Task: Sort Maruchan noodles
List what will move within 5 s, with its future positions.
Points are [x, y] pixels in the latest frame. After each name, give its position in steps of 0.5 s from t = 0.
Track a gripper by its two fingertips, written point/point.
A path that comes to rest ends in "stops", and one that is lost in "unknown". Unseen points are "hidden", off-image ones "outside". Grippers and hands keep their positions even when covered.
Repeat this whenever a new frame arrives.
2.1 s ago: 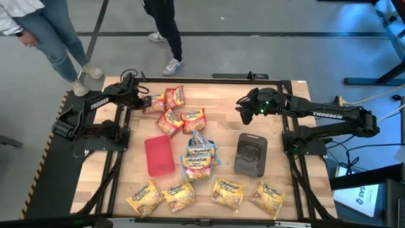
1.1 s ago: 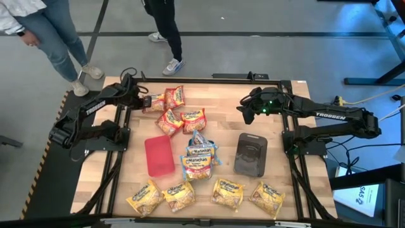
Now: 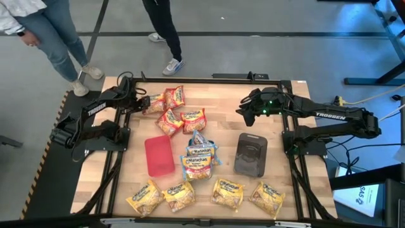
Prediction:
red Maruchan noodle packet: [154, 104] [156, 103] [159, 102] [163, 101] [163, 103] [162, 106] [162, 110] [161, 123] [165, 130] [163, 137] [161, 137]
robot's left gripper: [143, 110]/[148, 109] [145, 109]/[150, 107] [150, 110]/[153, 109] [155, 107]/[155, 107] [155, 101]/[155, 101] [157, 105]/[157, 105] [154, 112]/[154, 112] [152, 127]/[152, 127] [156, 136]/[156, 136] [153, 143]/[153, 143] [150, 143]/[151, 144]

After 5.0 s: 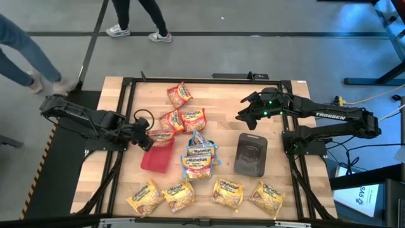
robot's left gripper: [150, 143]/[151, 144] [148, 146]/[150, 147] [149, 145]/[152, 146] [150, 142]/[154, 144] [151, 133]/[155, 134] [152, 133]/[155, 134] [154, 120]/[157, 121] [159, 98]/[162, 99] [161, 94]/[164, 94] [168, 95]/[172, 95] [167, 105]/[170, 106]

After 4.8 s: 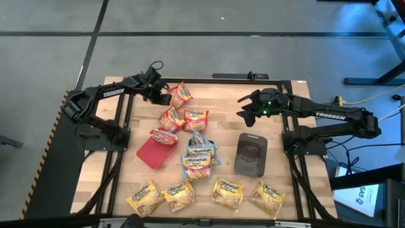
red Maruchan noodle packet: [171, 120] [171, 121] [172, 123] [174, 123] [174, 113] [173, 111] [162, 128] [157, 142] [162, 145] stops
robot's left gripper: [167, 105]/[170, 105] [168, 109]/[171, 110] [171, 114]/[174, 115] [173, 114]/[173, 114] [174, 106]/[174, 106] [173, 103]/[173, 103] [158, 127]/[158, 127] [154, 137]/[154, 137] [164, 142]/[164, 142] [163, 139]/[163, 139] [159, 140]/[159, 141]

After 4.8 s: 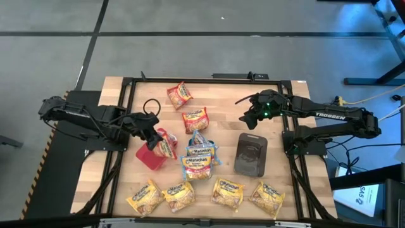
red Maruchan noodle packet: [165, 146] [163, 149] [160, 152] stops
robot's left gripper: [163, 140]/[163, 140] [158, 140]/[159, 142] [153, 142]/[154, 144] [150, 123]/[152, 125] [148, 89]/[151, 91] [146, 100]/[149, 101] [144, 107]/[147, 108] [129, 135]/[132, 136] [136, 141]/[138, 143] [137, 150]/[138, 152] [139, 156]/[139, 156]
robot's right gripper: [239, 119]/[244, 114] [239, 120]/[244, 115] [239, 120]/[244, 115] [239, 120]/[244, 115] [234, 110]/[239, 106] [211, 109]/[216, 106] [206, 114]/[211, 111] [200, 108]/[206, 104] [205, 112]/[211, 108] stops

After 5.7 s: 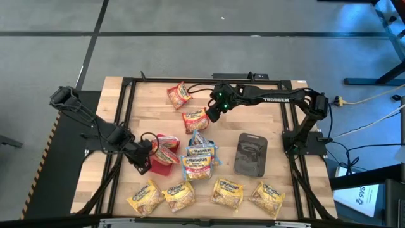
robot's left gripper: [145, 168]/[145, 168] [139, 165]/[139, 165] [146, 169]/[146, 169] [142, 170]/[142, 170] [140, 147]/[140, 147] [144, 130]/[144, 130] [148, 124]/[148, 124] stops
robot's right gripper: [207, 114]/[212, 110] [209, 116]/[214, 111] [210, 116]/[215, 111] [210, 116]/[215, 111] [217, 113]/[222, 107] [250, 117]/[255, 109] [265, 134]/[272, 128] [271, 135]/[273, 134] [270, 141]/[271, 140] [271, 144]/[273, 143] [262, 144]/[264, 143]

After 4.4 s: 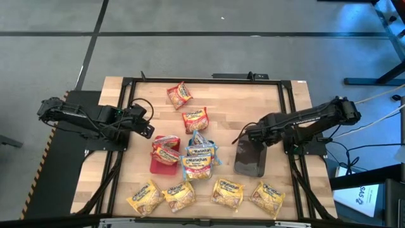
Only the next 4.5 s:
robot's left gripper: [150, 123]/[150, 123] [150, 123]/[150, 123] [149, 123]/[149, 123] [160, 97]/[160, 97] [177, 95]/[179, 95] [176, 94]/[179, 93] [176, 96]/[180, 95] [179, 97]/[183, 96] [173, 94]/[178, 94] [177, 105]/[182, 106]
robot's right gripper: [273, 142]/[274, 142] [262, 144]/[263, 143] [262, 123]/[263, 123] [225, 99]/[226, 99] [224, 99]/[225, 98] [222, 101]/[227, 98] [221, 102]/[227, 98] [221, 104]/[225, 100] stops

